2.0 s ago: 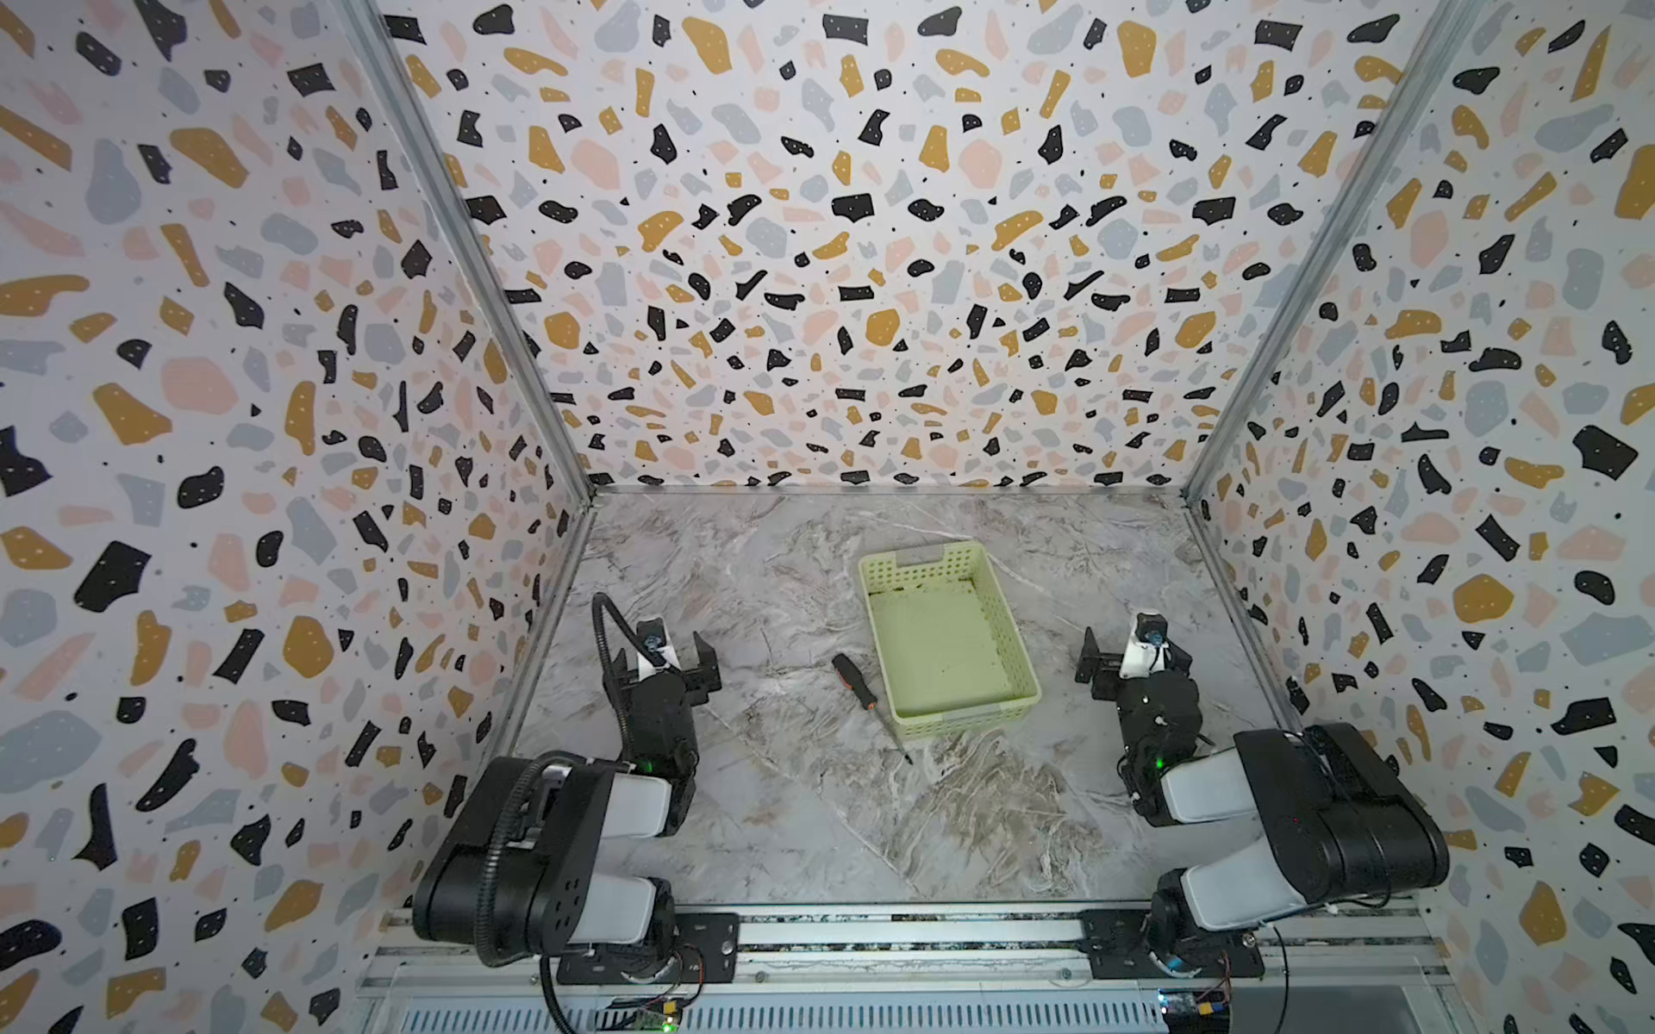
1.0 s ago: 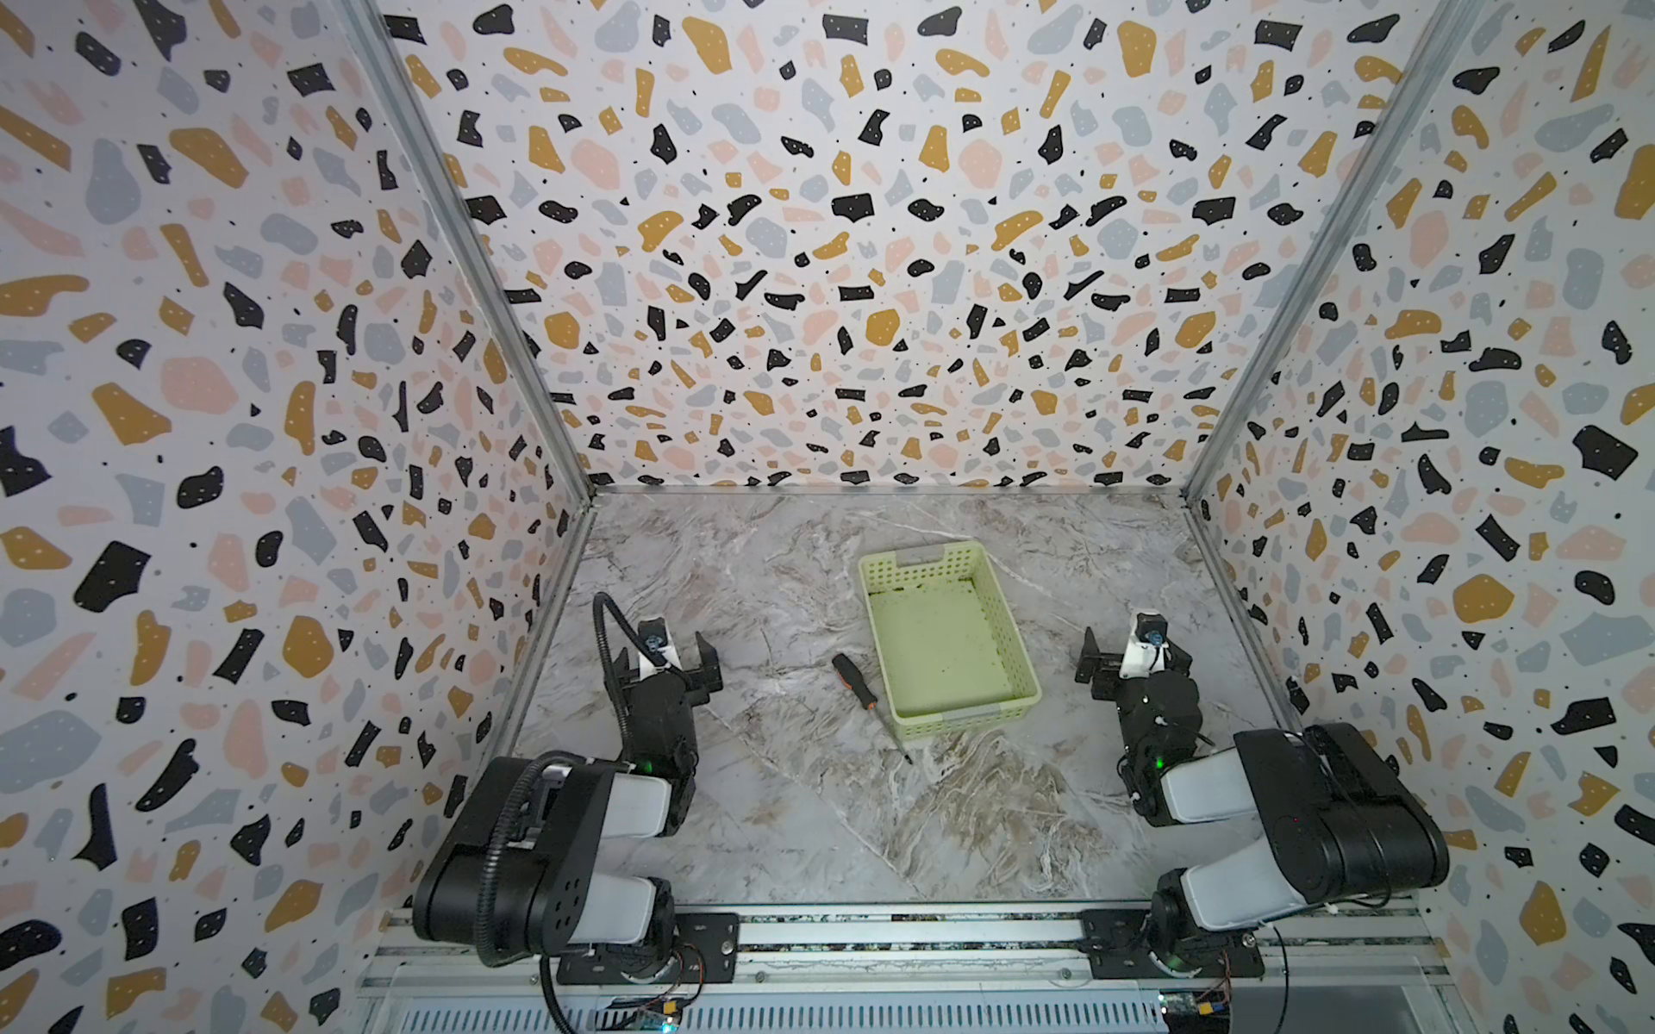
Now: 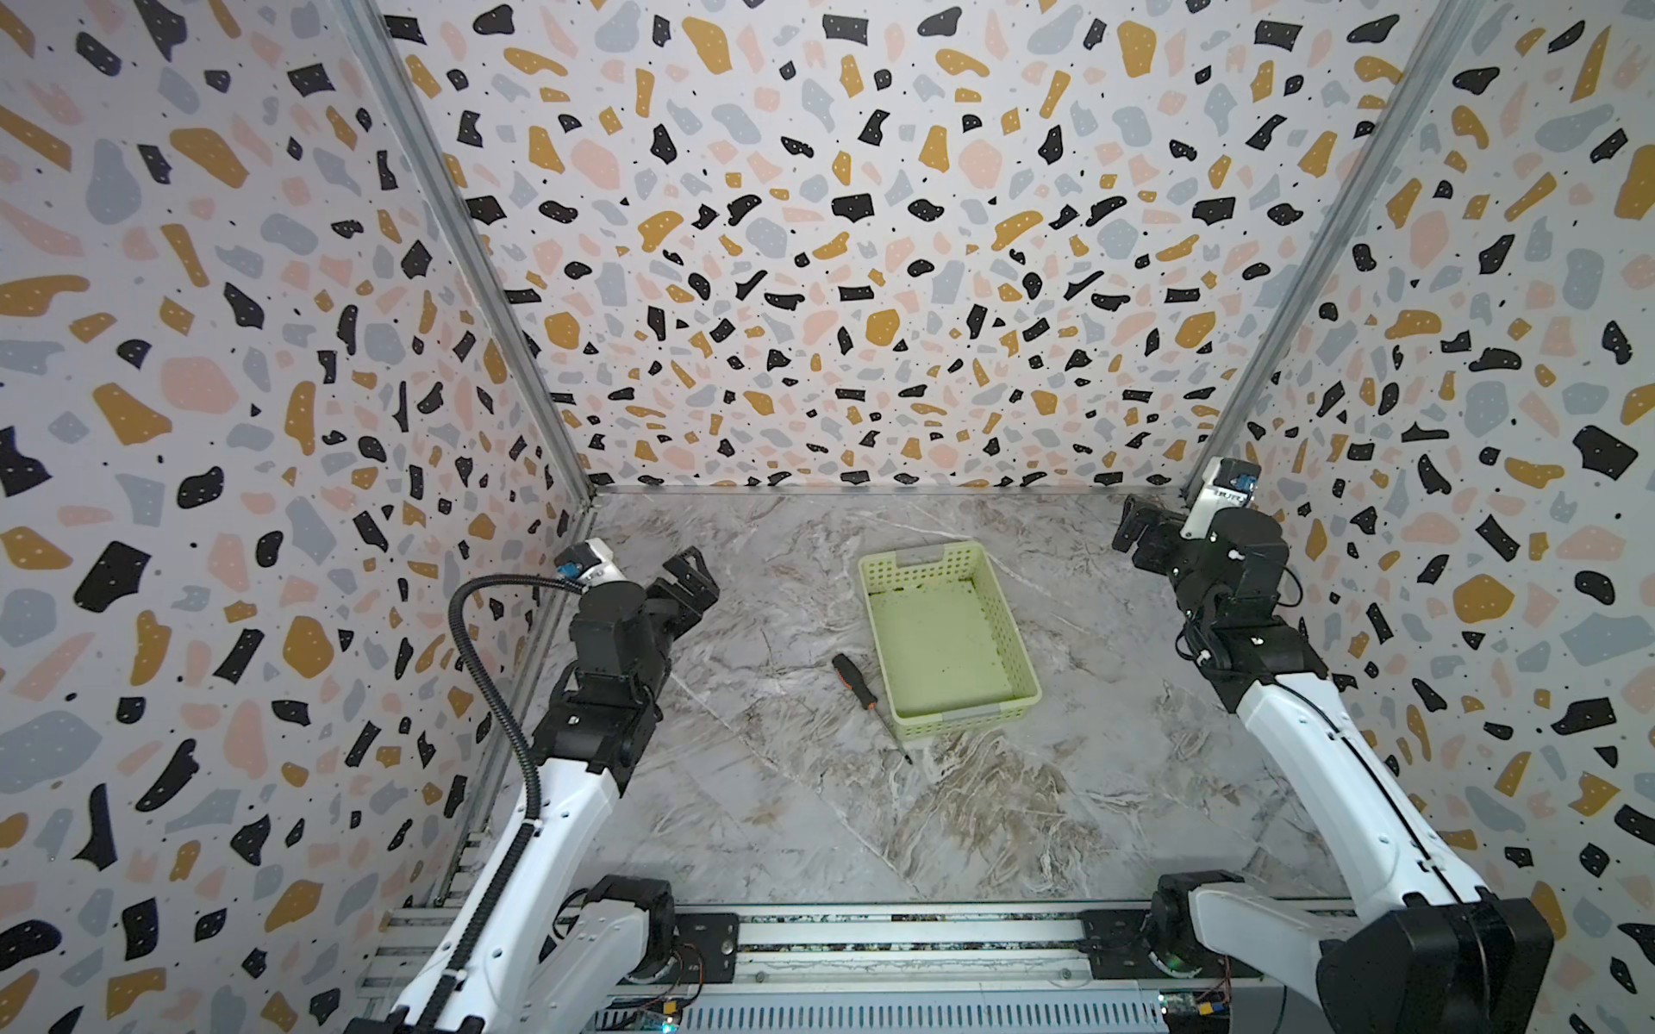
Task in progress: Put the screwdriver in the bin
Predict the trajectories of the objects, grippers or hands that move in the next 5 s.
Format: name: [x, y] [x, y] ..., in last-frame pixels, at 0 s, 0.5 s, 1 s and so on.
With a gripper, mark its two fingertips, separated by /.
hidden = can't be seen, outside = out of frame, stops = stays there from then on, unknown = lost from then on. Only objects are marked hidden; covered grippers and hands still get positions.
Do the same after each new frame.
black-handled screwdriver: [866, 701] [866, 701] [866, 701] [866, 701] [866, 701] [866, 701] [866, 701] [866, 701] [859, 705] [845, 694] [857, 668]
robot's left gripper: [645, 595]/[696, 553] [764, 645]/[819, 610] [806, 687]/[858, 653] [825, 686]/[867, 656] [817, 683]/[856, 652] [823, 687]/[854, 663] [826, 681]/[853, 662] [830, 678]/[849, 665] [826, 675]/[842, 665] [810, 659]/[828, 649] [806, 646]/[825, 639]
robot's right gripper: [1133, 495]/[1201, 515] [1122, 590]/[1189, 611] [1081, 616]/[1140, 622] [1069, 634]/[1124, 632] [1076, 642]/[1134, 640] [1074, 648]/[1131, 646] [1074, 655]/[1131, 654] [1072, 663]/[1129, 664] [1073, 664]/[1130, 664] [1045, 650]/[1092, 655] [1002, 631]/[1048, 634]

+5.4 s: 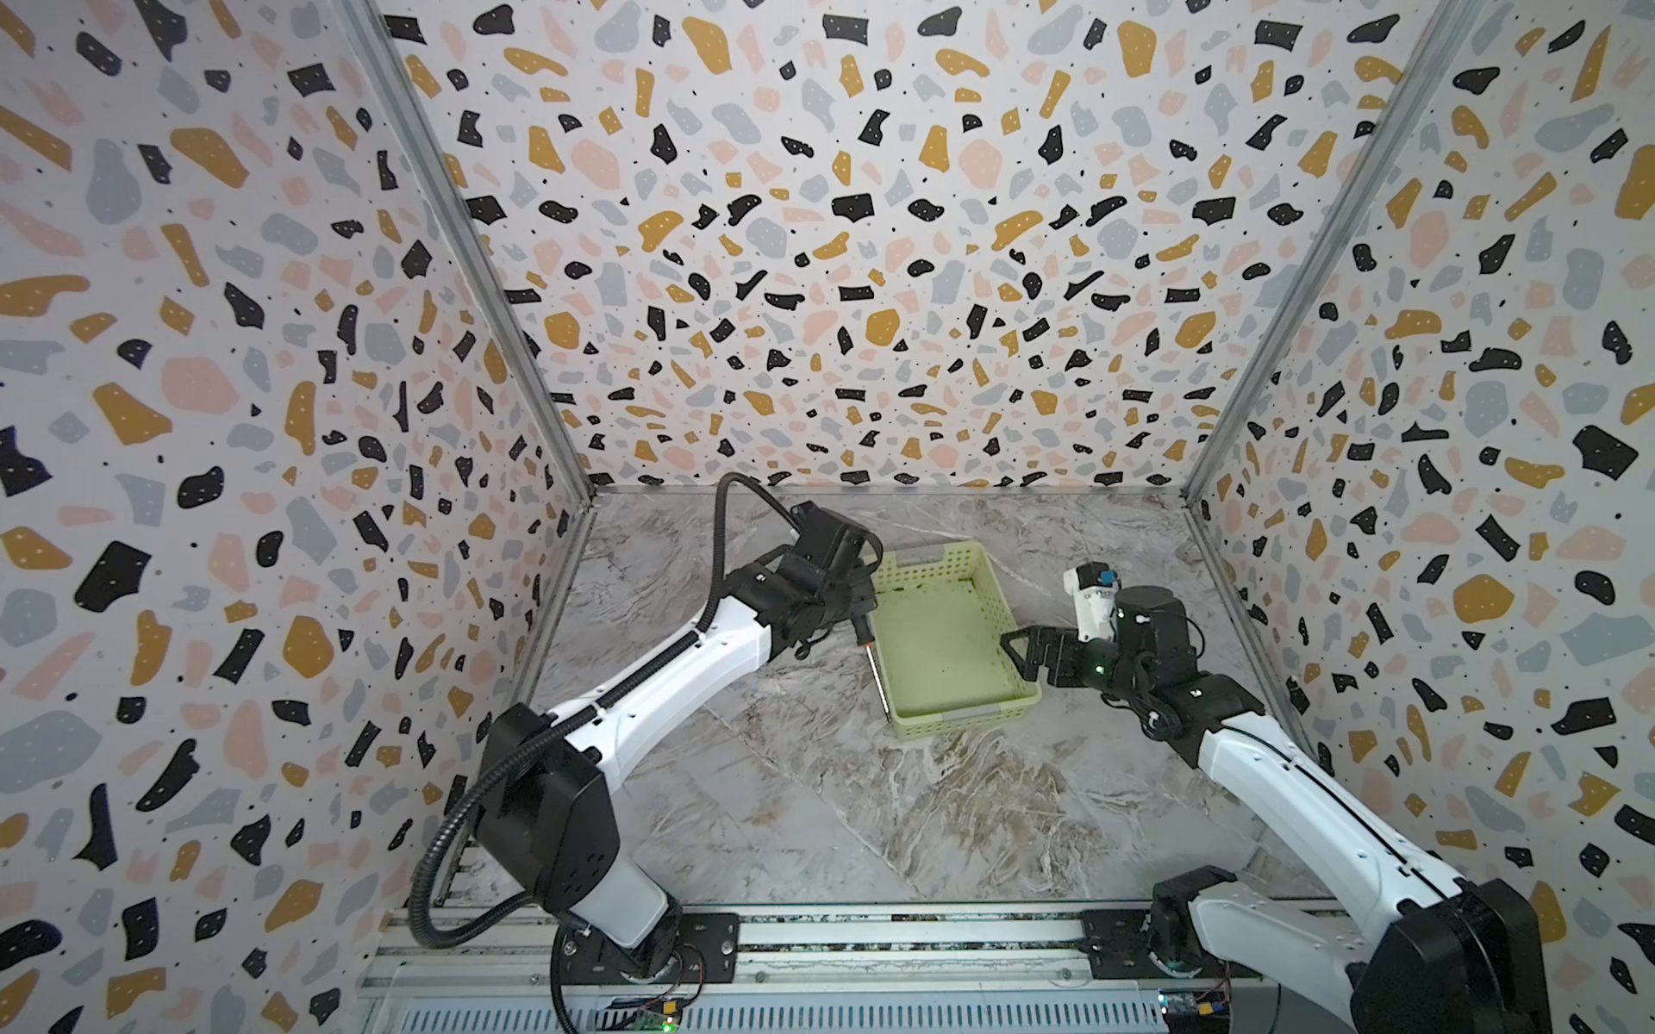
black-handled screwdriver: [866, 646] [907, 629] [938, 624] [944, 644] [955, 637] [961, 631] [949, 637] stops
robot's left gripper: [842, 594]/[861, 587] [888, 575]/[905, 566] [900, 590]/[913, 577] [907, 610]/[920, 598] [906, 611]/[925, 594] [911, 601]/[944, 576] [896, 513]/[958, 498] [748, 547]/[826, 544] [674, 606]/[753, 597] [622, 650]/[696, 629] [609, 668]/[679, 645]
robot's right gripper: [1001, 635]/[1049, 637] [1030, 630]/[1080, 634] [1042, 648]/[1093, 653] [1039, 663]/[1089, 669] [1038, 662]/[1087, 667] [1038, 662]/[1087, 667] [1048, 644]/[1101, 652] [1070, 598]/[1123, 615] [1079, 576]/[1137, 582] [1080, 622]/[1143, 620] [1079, 629]/[1142, 627]

